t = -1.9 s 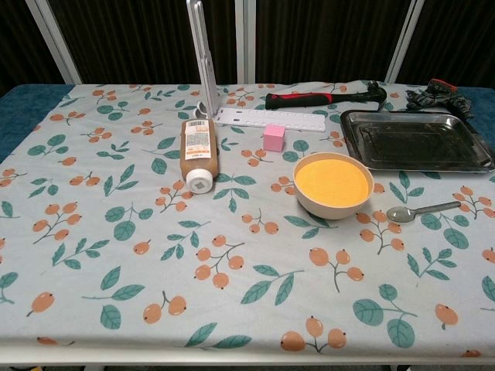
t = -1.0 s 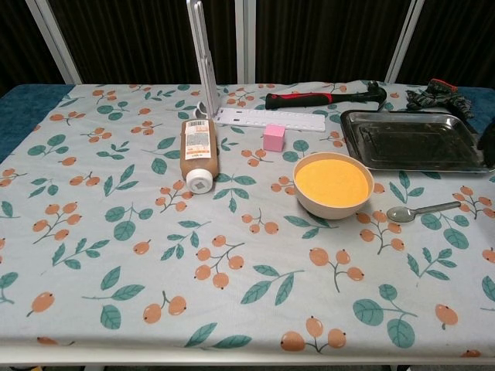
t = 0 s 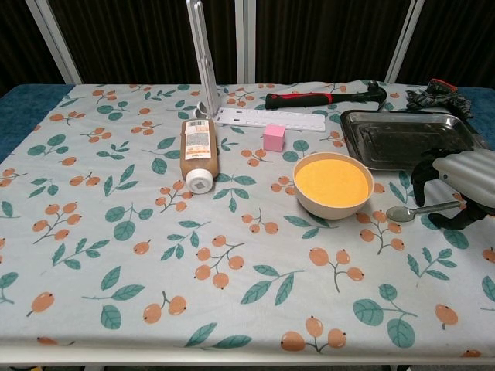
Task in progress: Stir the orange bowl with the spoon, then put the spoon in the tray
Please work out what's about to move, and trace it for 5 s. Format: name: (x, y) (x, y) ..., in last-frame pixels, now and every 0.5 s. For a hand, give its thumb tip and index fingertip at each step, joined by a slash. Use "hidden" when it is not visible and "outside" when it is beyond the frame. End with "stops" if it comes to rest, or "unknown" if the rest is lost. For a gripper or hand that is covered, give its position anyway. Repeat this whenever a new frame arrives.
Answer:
clear plastic spoon: (422, 210) (423, 212) (406, 157) (358, 156) (342, 166) (341, 168) (341, 168) (341, 168) (338, 169) (343, 156) (346, 150)
silver robot hand: (430, 217)/(420, 205) (431, 216)/(423, 207) (419, 162)/(406, 151) (369, 158)/(359, 151) (362, 155)/(342, 124) (381, 134)/(364, 119) (363, 163)/(352, 154) (358, 168)/(348, 160) (355, 167)/(346, 161) (364, 147)/(350, 142) (365, 138)/(349, 135)

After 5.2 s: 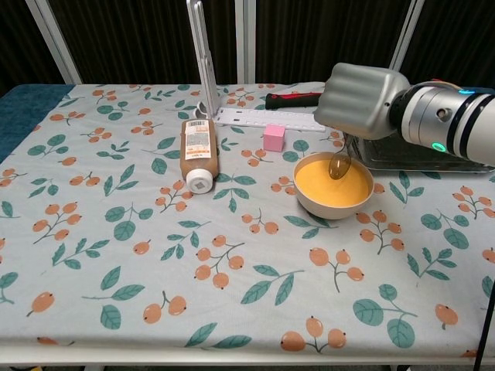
clear plastic spoon: (345, 151) (333, 165) (347, 141) (343, 150) (324, 157) (333, 151) (344, 145) (338, 152) (341, 148) (365, 131) (390, 125)
silver robot hand: (362, 139)/(347, 136) (346, 151)/(332, 148) (360, 127)/(346, 124) (354, 139)/(340, 136) (335, 143)/(321, 140) (343, 136)/(328, 134) (353, 132)/(339, 130) (347, 139)/(333, 138) (351, 135)/(337, 132) (382, 122)/(366, 117) (418, 124)/(397, 115)

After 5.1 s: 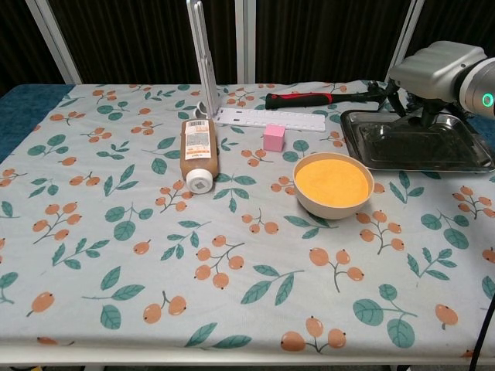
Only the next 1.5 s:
clear plastic spoon: (394, 124) (410, 142) (405, 154) (405, 154)
silver robot hand: (425, 124)/(404, 115) (440, 143)/(419, 128) (459, 150)/(434, 120) (493, 148)/(493, 126)

